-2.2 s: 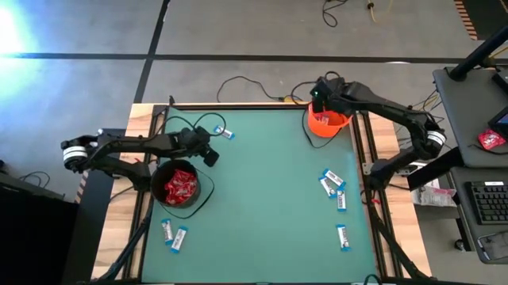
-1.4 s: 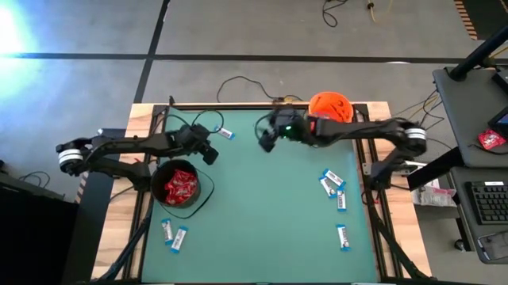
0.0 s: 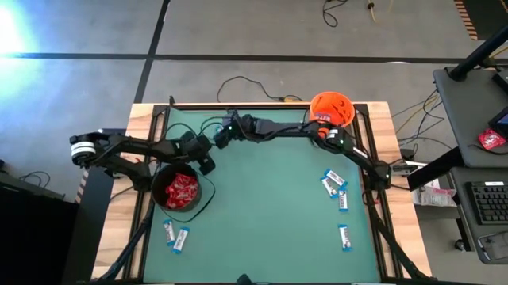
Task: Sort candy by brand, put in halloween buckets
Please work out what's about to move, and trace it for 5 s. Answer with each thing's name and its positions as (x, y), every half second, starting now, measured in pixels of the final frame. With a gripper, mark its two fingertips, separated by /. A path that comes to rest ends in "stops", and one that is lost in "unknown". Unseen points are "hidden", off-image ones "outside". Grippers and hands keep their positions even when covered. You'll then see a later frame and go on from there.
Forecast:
blue and white candy bar: hidden hidden hidden hidden hidden hidden (243, 162) hidden hidden (260, 164) (257, 165)
robot's left gripper: (207, 154)/(207, 154) (205, 152)/(205, 152) (203, 148)/(203, 148) (199, 142)/(199, 142) (200, 141)/(200, 141) (200, 141)/(200, 141) (198, 141)/(198, 141) (198, 135)/(198, 135) (212, 132)/(212, 132) (219, 142)/(219, 142) (206, 151)/(206, 151)
robot's right gripper: (222, 131)/(228, 127) (228, 133)/(228, 133) (227, 141)/(227, 141) (226, 141)/(226, 141) (231, 128)/(231, 128) (233, 142)/(233, 142) (253, 161)/(253, 161) (262, 153)/(265, 150) (269, 167)/(273, 160) (260, 166)/(262, 158) (257, 170)/(258, 162)

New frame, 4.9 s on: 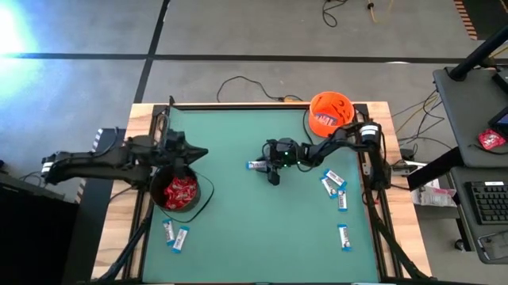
blue and white candy bar: (257, 165) (258, 165) (268, 162) (302, 124) (310, 131) (314, 135) stops
robot's left gripper: (208, 151)/(208, 151) (196, 143)/(196, 143) (197, 157)/(197, 157) (182, 191)/(182, 191) (183, 188)/(183, 188) (186, 168)/(186, 168) (187, 161)/(187, 161) (191, 166)/(191, 166) (190, 163)/(190, 163) (188, 161)/(188, 161) (183, 154)/(183, 154)
robot's right gripper: (257, 169)/(257, 161) (261, 169)/(261, 165) (266, 162)/(266, 158) (303, 123)/(304, 122) (320, 118)/(320, 117) (327, 159)/(330, 157) (323, 154)/(325, 153) (326, 144)/(327, 144) (321, 139)/(321, 139) (315, 142)/(315, 142) (308, 170)/(308, 170)

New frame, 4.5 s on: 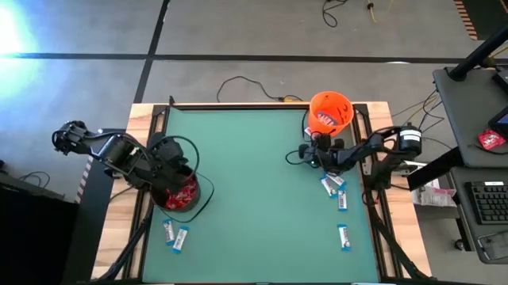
blue and white candy bar: (314, 135) (313, 137) (313, 139) (310, 145) (296, 167) (277, 198) (273, 203) (273, 202) (284, 187) (310, 142) (327, 133)
robot's left gripper: (188, 161)/(188, 161) (183, 154)/(183, 154) (183, 152)/(183, 152) (182, 150)/(182, 150) (184, 155)/(184, 155) (186, 157)/(186, 157) (199, 187)/(199, 187) (191, 227)/(191, 227) (171, 274)/(171, 274) (171, 241)/(173, 242) (168, 237)/(168, 237)
robot's right gripper: (315, 142)/(315, 142) (308, 170)/(308, 170) (318, 150)/(318, 150) (318, 140)/(318, 140) (298, 172)/(298, 172) (283, 189)/(286, 183) (273, 209)/(271, 199) (277, 208)/(275, 203) (276, 190)/(276, 189) (312, 142)/(313, 141) (325, 137)/(325, 136)

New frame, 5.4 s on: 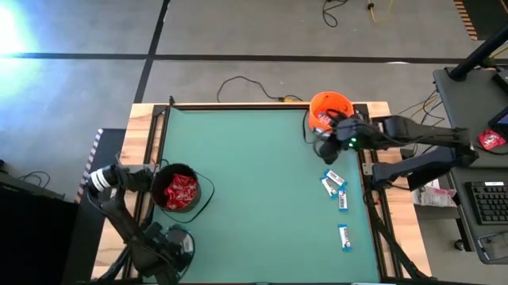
blue and white candy bar: (322, 135) hidden hidden (327, 118) stops
blue and white candy bar: hidden (191, 242) (231, 228) (248, 217) stops
blue and white candy bar: (187, 243) (202, 242) (239, 235) (251, 236) stops
robot's left gripper: (175, 243)/(175, 243) (194, 252)/(194, 252) (229, 234)/(229, 234) (246, 220)/(246, 220) (241, 209)/(241, 209) (202, 175)/(202, 175) (189, 159)/(189, 159) (192, 164)/(192, 164) (199, 174)/(199, 174) stops
robot's right gripper: (321, 138)/(322, 137) (323, 116)/(324, 116) (318, 118)/(323, 116) (317, 126)/(327, 119) (289, 173)/(293, 162) (275, 201)/(276, 189) (269, 202)/(269, 189) (264, 205)/(264, 192) stops

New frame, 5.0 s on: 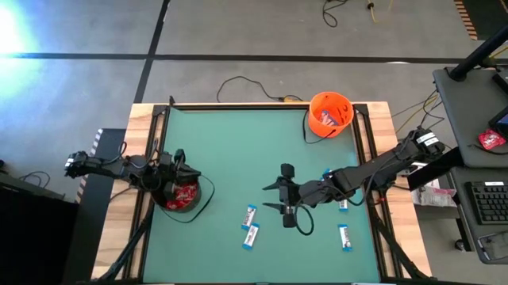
blue and white candy bar: (248, 217) (248, 217) (248, 217) (248, 217) (248, 217) (248, 217) (248, 217) (252, 213) (260, 208) (266, 206) hidden
robot's right gripper: (263, 202)/(263, 190) (258, 195)/(257, 183) (268, 168)/(273, 157) (272, 211)/(278, 206) (263, 204)/(270, 205) (250, 218)/(260, 219) (239, 213)/(249, 214) (243, 207)/(253, 207) (251, 205)/(261, 205) (260, 203)/(271, 204) (263, 201)/(273, 203)

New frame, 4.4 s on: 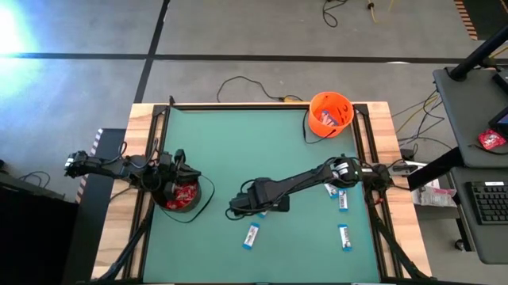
robot's right gripper: (258, 204)/(268, 204) (262, 201)/(272, 203) (264, 204)/(273, 208) (268, 203)/(273, 205) (272, 196)/(275, 197) (275, 186)/(277, 186) (275, 179)/(275, 179) (280, 180)/(280, 180) (280, 182)/(282, 182) (275, 183)/(286, 186) (274, 184)/(286, 187)

